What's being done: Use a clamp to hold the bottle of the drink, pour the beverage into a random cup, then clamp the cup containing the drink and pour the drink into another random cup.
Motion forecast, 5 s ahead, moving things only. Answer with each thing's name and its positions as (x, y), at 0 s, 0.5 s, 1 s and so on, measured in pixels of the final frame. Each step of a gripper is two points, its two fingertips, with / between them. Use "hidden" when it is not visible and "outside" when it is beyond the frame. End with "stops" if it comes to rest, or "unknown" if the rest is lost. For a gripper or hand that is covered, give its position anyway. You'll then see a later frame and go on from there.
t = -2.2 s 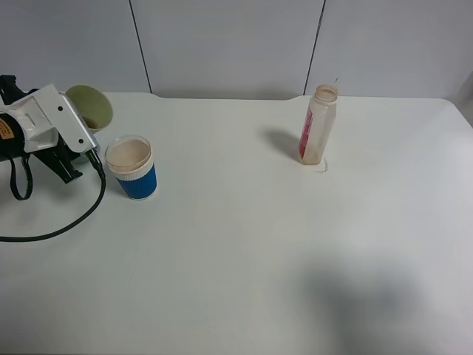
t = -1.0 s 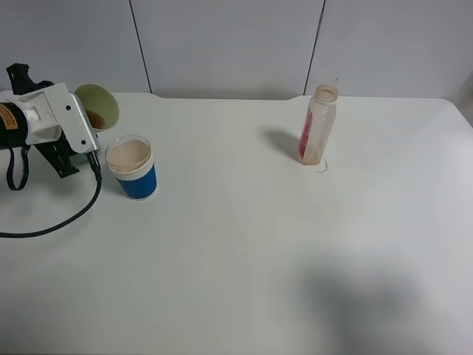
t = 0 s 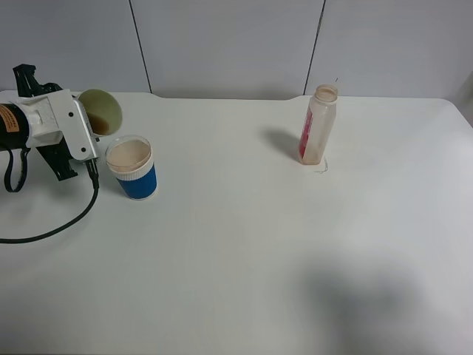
pale green cup: (87, 117) (89, 117) (95, 117) (102, 117) (103, 115) (104, 111) (105, 111) (105, 109) (103, 106) (101, 103) (101, 98)
black two-finger gripper: (95, 143)/(75, 93) (94, 143)/(79, 95) (98, 142)/(87, 95) (102, 142)/(96, 96) (101, 140)/(100, 93) (100, 135)/(103, 88) (100, 134)/(105, 86) (99, 132)/(105, 83) (96, 129)/(102, 79) (94, 126)/(100, 74) (91, 120)/(99, 68)

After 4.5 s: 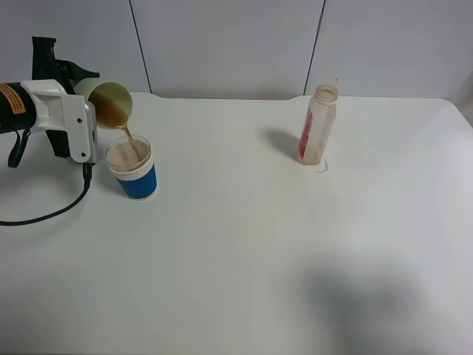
pale green cup: (101, 103) (101, 98) (100, 94) (99, 91) (97, 91) (96, 92) (96, 92) (97, 95) (98, 97) (98, 96) (91, 85)
black two-finger gripper: (94, 126)/(100, 75) (91, 120)/(99, 69) (89, 115)/(97, 63) (86, 112)/(96, 59) (83, 111)/(94, 59) (81, 111)/(91, 59) (79, 110)/(92, 58) (78, 110)/(96, 59) (77, 111)/(97, 61) (77, 110)/(97, 59) (86, 101)/(82, 58)

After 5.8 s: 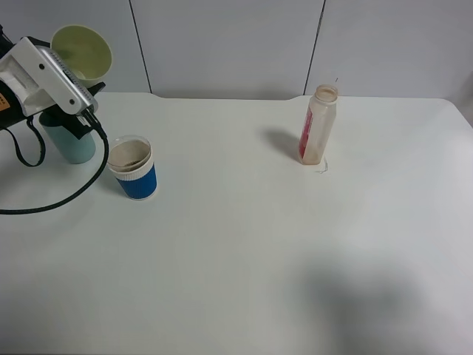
pale green cup: (78, 64) (58, 73) (37, 83) (21, 84) (5, 86) (0, 113) (6, 141) (16, 161) (25, 164) (31, 159) (40, 162)
black two-finger gripper: (104, 84)/(53, 55) (86, 94)/(33, 70) (69, 103)/(14, 85) (58, 102)/(1, 91) (38, 101)/(0, 89) (26, 125)/(0, 113) (41, 154)/(0, 140) (56, 172)/(4, 158) (64, 174)/(10, 161) (71, 170)/(17, 155) (80, 173)/(26, 157)

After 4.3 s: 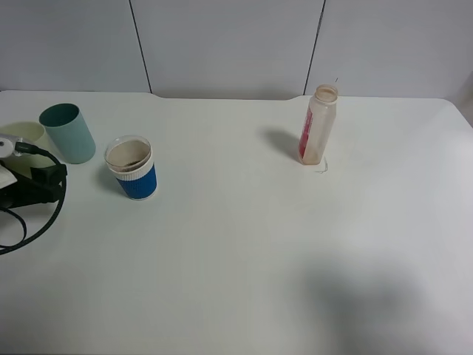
pale green cup: (27, 158) (37, 161) (45, 162) (65, 160) (79, 155) stops
black two-finger gripper: (67, 167)/(13, 154) (76, 172)/(23, 157) (84, 174)/(31, 157) (100, 173)/(52, 153) (112, 167)/(66, 147) (114, 168)/(71, 148) (114, 169)/(72, 149) (115, 169)/(66, 146) (117, 168)/(59, 142) (115, 165)/(56, 139) (111, 151)/(52, 128)

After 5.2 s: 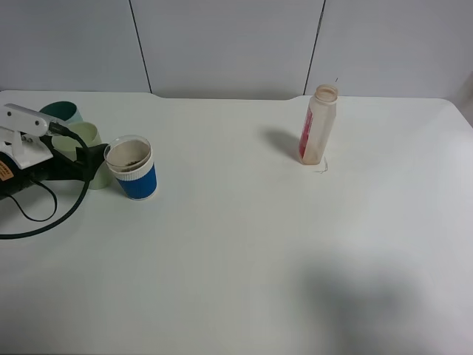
black two-finger gripper: (110, 146)/(50, 124) (101, 135)/(39, 115) (86, 101)/(24, 90) (53, 52)/(6, 45) (24, 15)/(0, 11) outside outside outside outside outside outside

